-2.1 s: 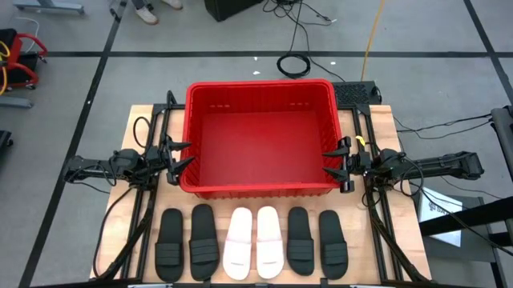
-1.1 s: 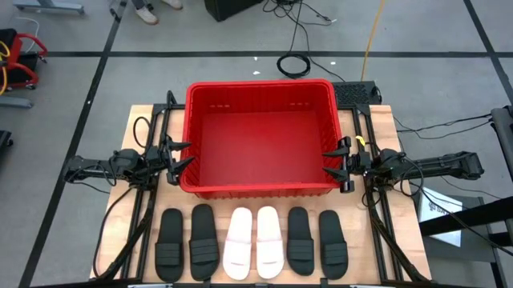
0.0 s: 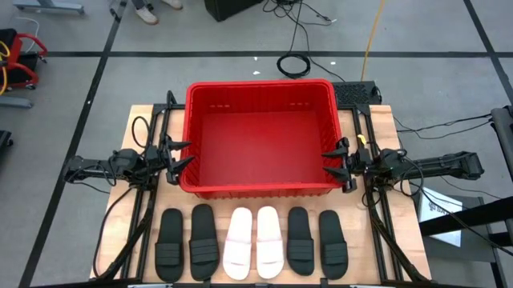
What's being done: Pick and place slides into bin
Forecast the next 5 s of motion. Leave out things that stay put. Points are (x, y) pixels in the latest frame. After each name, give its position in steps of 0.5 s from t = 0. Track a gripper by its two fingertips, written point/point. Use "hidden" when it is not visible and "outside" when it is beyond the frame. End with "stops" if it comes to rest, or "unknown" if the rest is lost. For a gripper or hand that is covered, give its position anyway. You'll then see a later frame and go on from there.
robot's left gripper: (191, 143)/(194, 156) (189, 141)/(192, 154) (170, 128)/(173, 141) (167, 121)/(171, 135) (183, 124)/(186, 140) (183, 127)/(185, 142) (184, 127)/(186, 143) (187, 136)/(186, 152) stops
robot's right gripper: (321, 169)/(320, 157) (326, 166)/(324, 154) (334, 162)/(332, 150) (336, 156)/(334, 143) (344, 157)/(342, 141) (341, 168)/(335, 153) (331, 166)/(325, 150) (321, 168)/(315, 154) (316, 175)/(310, 160) (313, 196)/(307, 183) (315, 212)/(310, 200)

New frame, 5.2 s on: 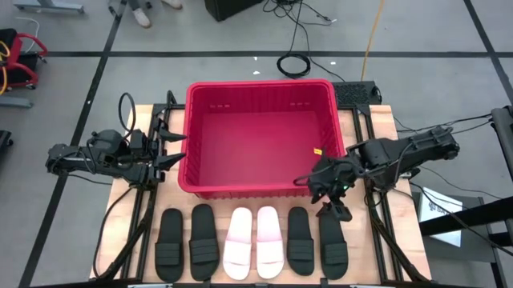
black slide sandal: (333, 245) (333, 245) (333, 245) (333, 245) (333, 245) (333, 245) (334, 246) (334, 247) (335, 249) (333, 255) (320, 255)
robot's right gripper: (318, 216)/(313, 204) (328, 229)/(325, 218) (330, 239)/(327, 228) (337, 246)/(335, 235) (338, 248)/(336, 238) (337, 256)/(335, 247) (335, 257)/(334, 252) (336, 255)/(336, 255) (338, 259)/(338, 259) (336, 266)/(336, 266) (325, 266)/(325, 266)

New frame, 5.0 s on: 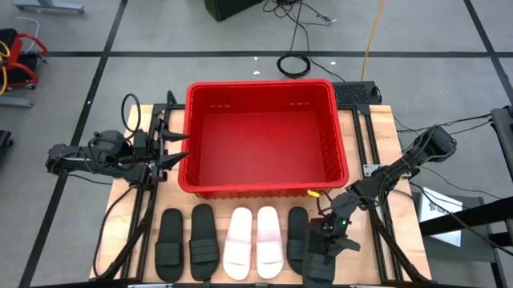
black slide sandal: (320, 255) (307, 252) (295, 221) (288, 171) (300, 115) (304, 107) (307, 110) (309, 114) (304, 131) (308, 145) (315, 158)
robot's left gripper: (189, 136)/(189, 152) (189, 136)/(189, 152) (189, 136)/(189, 152) (190, 137)/(189, 153) (189, 132)/(190, 147) (188, 127)/(191, 141) (188, 126)/(191, 140) stops
robot's right gripper: (325, 266)/(325, 266) (318, 262)/(318, 262) (301, 246)/(301, 246) (297, 177)/(297, 177) (304, 122)/(304, 122) (301, 110)/(301, 110) (302, 111)/(302, 111) (312, 122)/(312, 122) (306, 139)/(306, 139) (312, 149)/(312, 149) (318, 163)/(318, 162)

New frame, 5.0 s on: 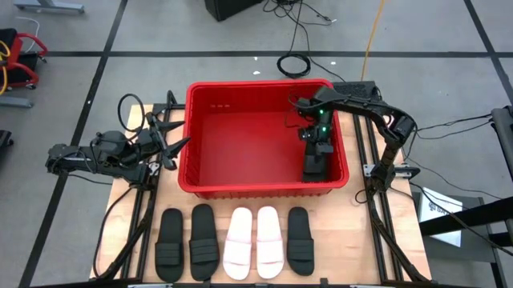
robot's right gripper: (318, 163)/(318, 162) (322, 167)/(322, 167) (324, 169)/(323, 167) (321, 170)/(320, 167) (321, 168)/(320, 161) (319, 161)/(317, 153) (308, 148)/(307, 138) (286, 115)/(288, 104) (270, 84)/(277, 72) (262, 102)/(266, 90) (257, 129)/(260, 117)

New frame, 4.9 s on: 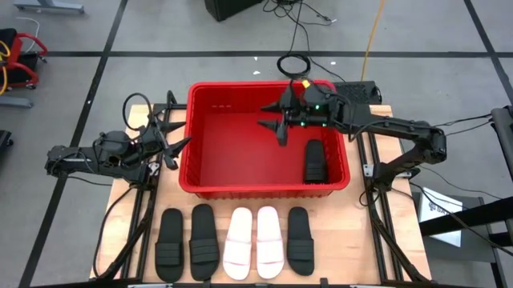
black slide sandal: (300, 242) (300, 242) (300, 242) (300, 242) (300, 242) (300, 242) (300, 242) (300, 242) (300, 242) (298, 246) (295, 251)
robot's right gripper: (258, 121)/(260, 110) (258, 161)/(256, 149) (269, 194)/(263, 182) (288, 213)/(283, 199) (299, 229)/(295, 216) (302, 244)/(299, 231) (306, 246)/(304, 235) (308, 249)/(306, 238) (307, 252)/(305, 245) (307, 251)/(307, 251) (307, 259)/(307, 259)

